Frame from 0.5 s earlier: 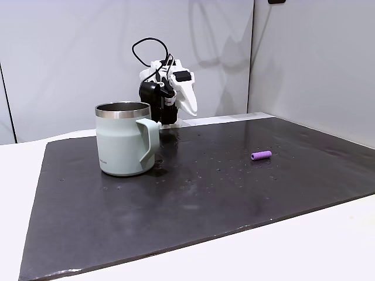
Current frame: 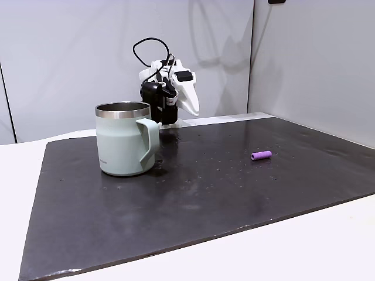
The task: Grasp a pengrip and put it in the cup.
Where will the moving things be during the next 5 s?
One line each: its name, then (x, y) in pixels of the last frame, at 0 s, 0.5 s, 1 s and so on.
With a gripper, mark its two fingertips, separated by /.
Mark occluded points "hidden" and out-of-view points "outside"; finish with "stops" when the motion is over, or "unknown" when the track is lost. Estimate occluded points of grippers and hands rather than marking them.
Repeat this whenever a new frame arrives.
purple pen grip: (261, 155) (261, 155) (261, 155) (261, 155) (261, 155) (261, 155) (261, 155) (264, 125) (256, 85) (219, 73) (166, 85)
white robot gripper: (197, 112)/(196, 115) (209, 92)/(206, 98) (220, 72)/(216, 80) (237, 76)/(230, 82) (261, 115)/(248, 115) (264, 145)/(251, 140) (264, 160)/(254, 155) (266, 128)/(259, 126) (257, 86)/(253, 87) (217, 66)/(217, 70) (161, 64)/(168, 74)

